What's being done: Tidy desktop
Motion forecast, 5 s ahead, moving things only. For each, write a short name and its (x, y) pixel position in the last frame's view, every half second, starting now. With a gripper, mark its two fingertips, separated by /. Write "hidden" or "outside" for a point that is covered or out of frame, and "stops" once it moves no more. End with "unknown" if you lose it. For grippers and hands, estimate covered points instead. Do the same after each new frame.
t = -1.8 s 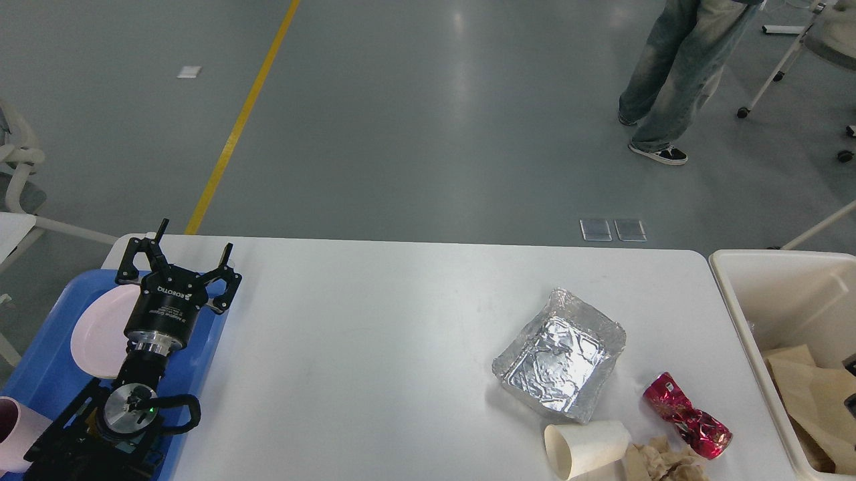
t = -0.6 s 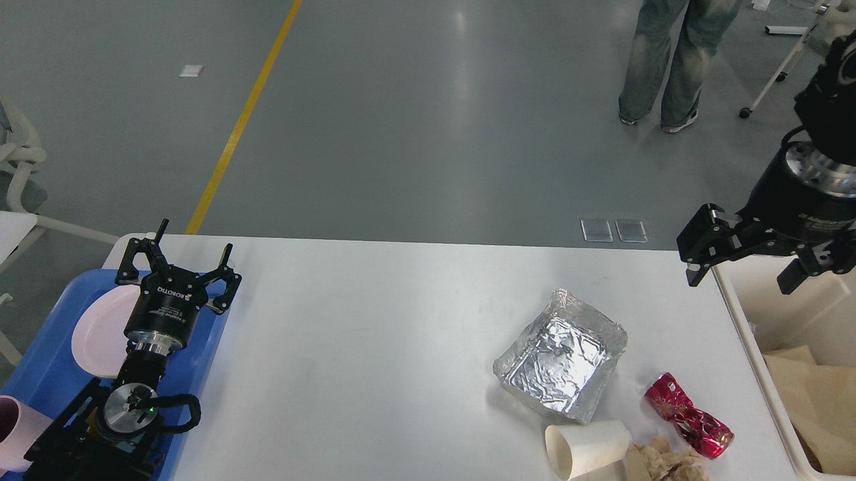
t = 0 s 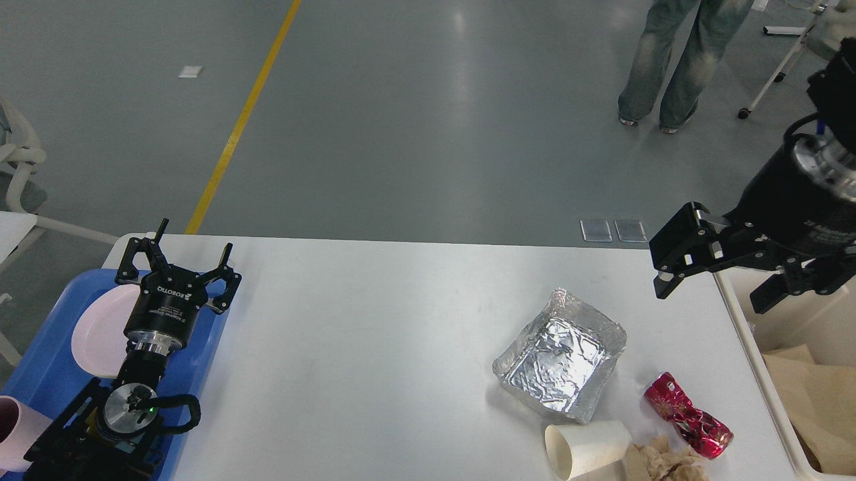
crumpled brown paper: (665, 466) (665, 466) (665, 466) hidden hidden (667, 476) (698, 351) (780, 302) (827, 327) (838, 368) (819, 387)
robot's right gripper: (656, 298)/(745, 309) (655, 383)/(739, 398) outside outside outside outside (705, 315)/(705, 315) (772, 282)/(772, 282) outside outside (823, 365)/outside

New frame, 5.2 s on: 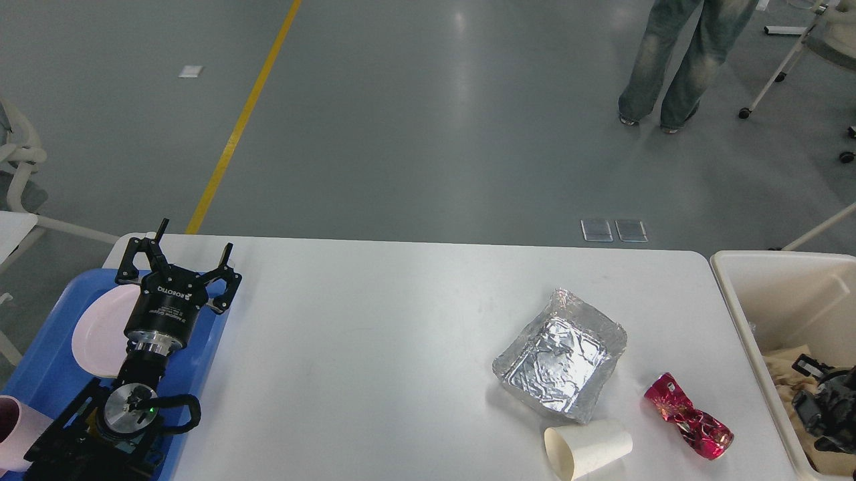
aluminium foil tray: (560, 355) (560, 355) (560, 355) (560, 355) (560, 355) (560, 355) (561, 356) (563, 358) (553, 350) (557, 318) (599, 281)
robot's right gripper: (821, 368)/outside (784, 321)/(844, 352) (673, 266)/(743, 278) (653, 291)/(735, 300) (634, 315)/(704, 337) (575, 363)/(625, 390) (574, 368)/(613, 394) (587, 394)/(587, 394) (585, 388)/(585, 388) (573, 341)/(573, 341) (637, 277)/(637, 277)

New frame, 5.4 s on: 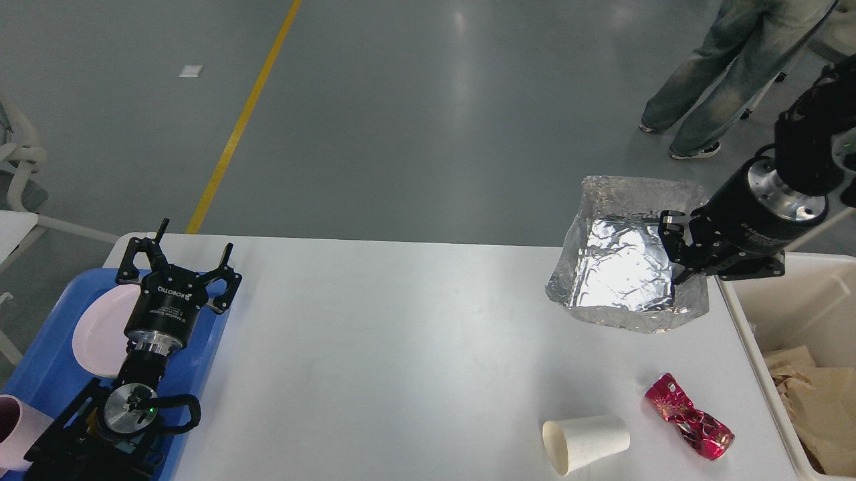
aluminium foil tray: (631, 253) (726, 283) (790, 331) (828, 369) (825, 387) (819, 401) stops
robot's right gripper: (674, 282)/(674, 282) (849, 305)/(849, 305) outside outside (844, 394)/outside (837, 356)/outside (710, 274)/(774, 296) (662, 287)/(742, 297) (638, 299)/(719, 312) (597, 359)/(649, 417) (557, 399)/(591, 457)

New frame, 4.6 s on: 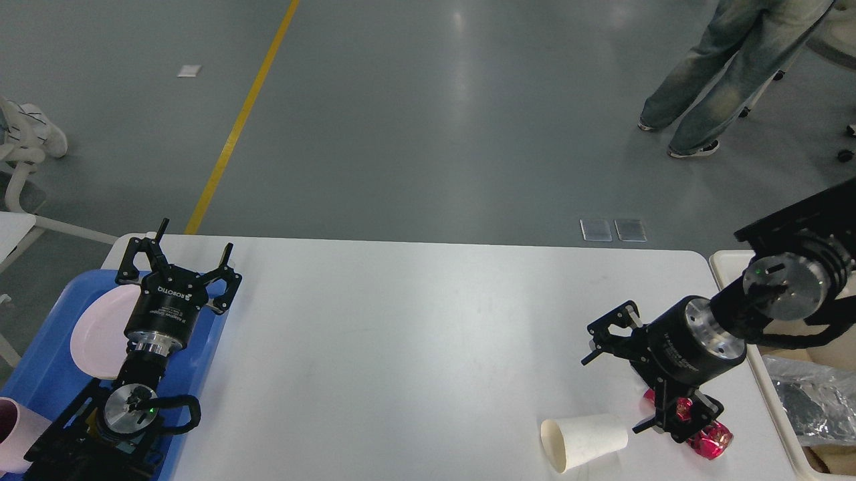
white paper cup: (583, 441) (583, 441) (583, 441) (582, 426) (585, 396) (639, 289) (692, 258) hidden hidden (849, 389) (824, 400)
robot's right gripper: (582, 369)/(630, 429) (556, 401)/(589, 458) (552, 422)/(581, 472) (553, 452)/(553, 452) (551, 431)/(551, 431) (616, 307)/(616, 307) (671, 294)/(671, 294) (812, 307)/(812, 307) (842, 368)/(842, 368) (821, 397)/(845, 415) (820, 378)/outside

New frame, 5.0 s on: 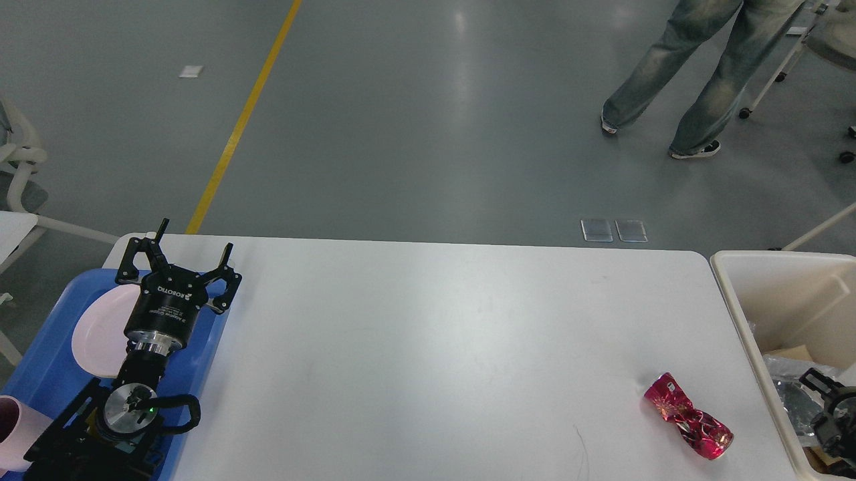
white paper cup: (823, 401) (804, 407) stops
robot's right gripper: (820, 378)/outside (814, 376)/outside (703, 296)/(767, 309) (698, 314)/(778, 315) (706, 312)/(784, 325) (703, 303)/(774, 313) (681, 395)/(730, 389) (671, 414)/(717, 405) (664, 422)/(709, 415) (677, 427)/(677, 427) (664, 419)/(664, 419)

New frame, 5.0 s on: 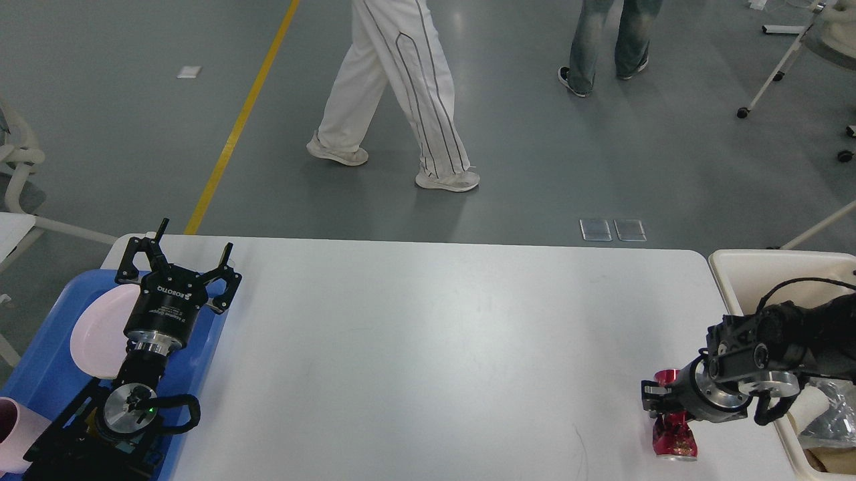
crushed red can: (673, 416) (673, 337) (727, 315) (792, 337) (851, 362) (838, 403) (825, 440) hidden hidden hidden hidden
robot's right gripper: (663, 418)/(663, 418) (660, 330)/(660, 330) (705, 320)/(705, 320) (822, 289)/(822, 289) outside outside (831, 384)/outside (829, 344)/outside (776, 205)/(737, 248) (707, 199)/(661, 234) (713, 198)/(665, 233)

